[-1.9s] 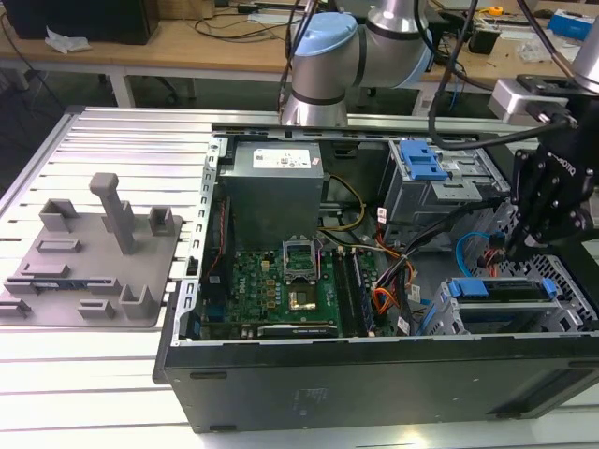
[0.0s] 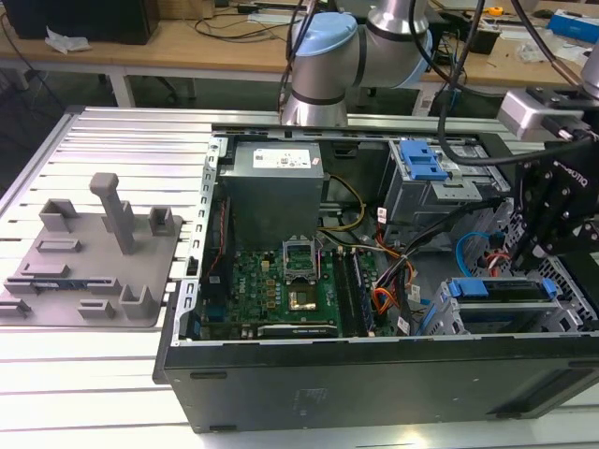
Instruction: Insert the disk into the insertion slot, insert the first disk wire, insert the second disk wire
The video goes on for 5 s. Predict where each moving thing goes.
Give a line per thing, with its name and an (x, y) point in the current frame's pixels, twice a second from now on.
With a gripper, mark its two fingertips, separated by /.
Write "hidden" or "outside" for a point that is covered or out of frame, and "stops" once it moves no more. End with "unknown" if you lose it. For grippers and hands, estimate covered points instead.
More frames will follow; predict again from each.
gripper: (519, 257)/(523, 262) (523, 263)/(526, 268) (522, 263)/(526, 268) (523, 263)/(526, 268) (523, 264)/(526, 269) (524, 266)/(527, 271) stops

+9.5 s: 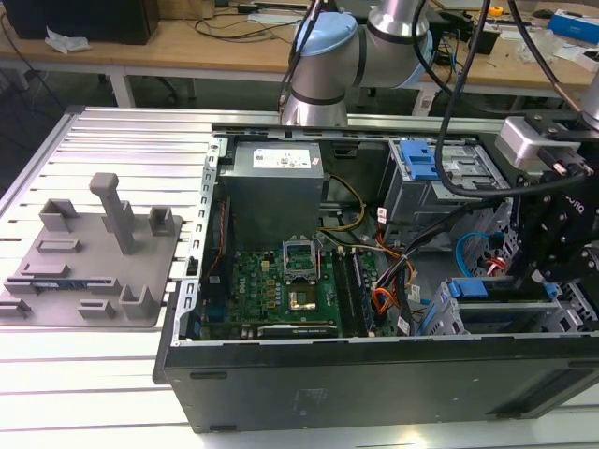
gripper: (516, 274)/(521, 283) (526, 249)/(540, 268) (538, 231)/(554, 251) (542, 227)/(558, 246) (542, 227)/(558, 246) (542, 227)/(558, 246) (541, 225)/(557, 244) (530, 212)/(546, 228) (494, 212)/(508, 227) (492, 218)/(506, 233) (490, 224)/(505, 238)

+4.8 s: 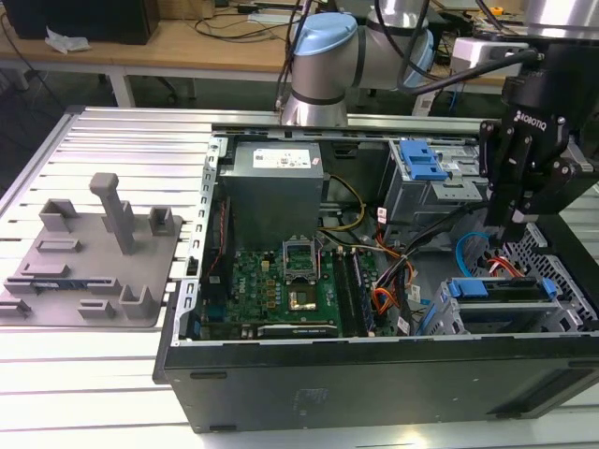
gripper: (491, 222)/(506, 236) (489, 225)/(504, 239) (488, 228)/(503, 241) (487, 228)/(502, 241) (487, 228)/(502, 241) (487, 229)/(502, 242) (488, 230)/(504, 243) (489, 231)/(504, 243) stops

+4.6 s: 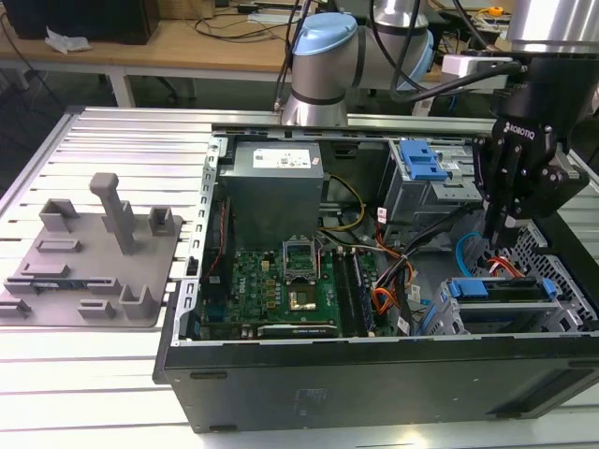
gripper: (490, 234)/(500, 243) (490, 235)/(500, 243) (493, 238)/(496, 241) (493, 238)/(496, 241) (488, 234)/(491, 237) (493, 239)/(496, 243) (495, 243)/(498, 247) (497, 245)/(500, 249) (499, 244)/(502, 248) (503, 251)/(506, 255) (504, 257)/(507, 261)

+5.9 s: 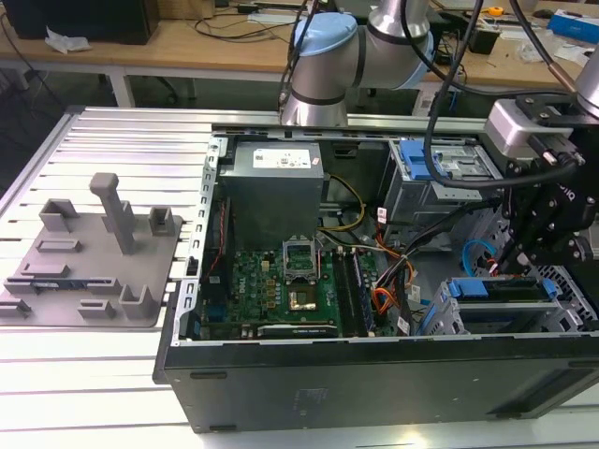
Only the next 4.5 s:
gripper: (505, 261)/(508, 265) (506, 264)/(509, 269) (507, 266)/(509, 271) (507, 267)/(509, 271) (507, 267)/(509, 272) (507, 269)/(510, 274) (507, 270)/(509, 275) (507, 271)/(509, 275) (505, 274)/(507, 279) (504, 277)/(506, 282)

